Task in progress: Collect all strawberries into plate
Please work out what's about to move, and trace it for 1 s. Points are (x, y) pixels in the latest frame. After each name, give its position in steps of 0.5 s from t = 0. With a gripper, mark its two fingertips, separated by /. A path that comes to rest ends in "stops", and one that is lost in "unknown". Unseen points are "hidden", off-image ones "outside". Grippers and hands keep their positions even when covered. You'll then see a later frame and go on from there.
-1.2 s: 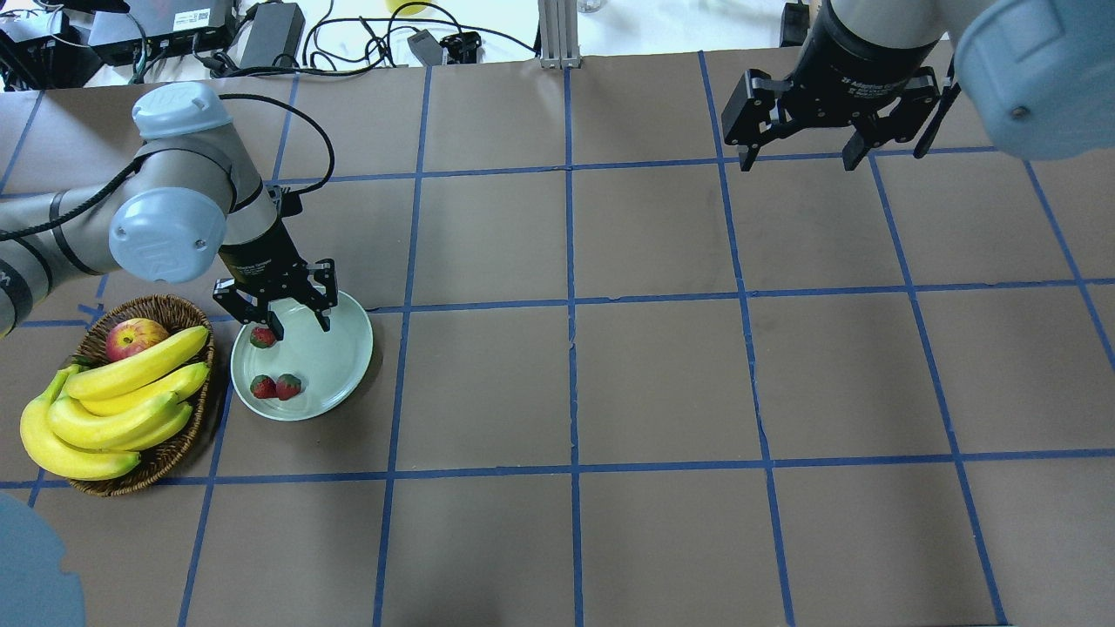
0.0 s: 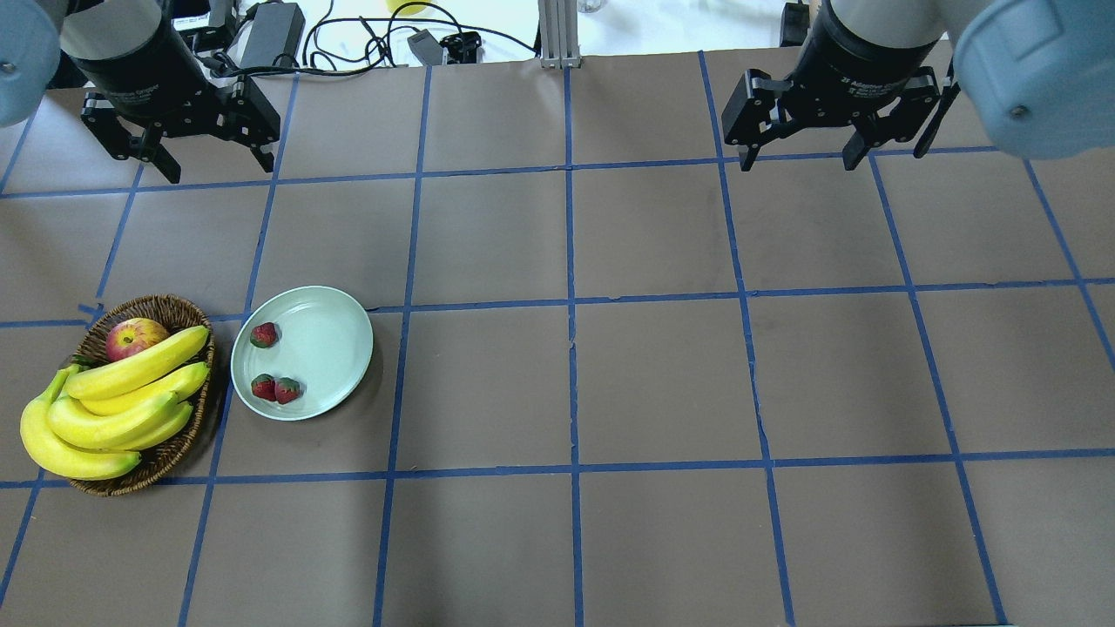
robot's left gripper: (180, 179)/(266, 168) (209, 183)/(298, 175) (240, 181)/(329, 177)

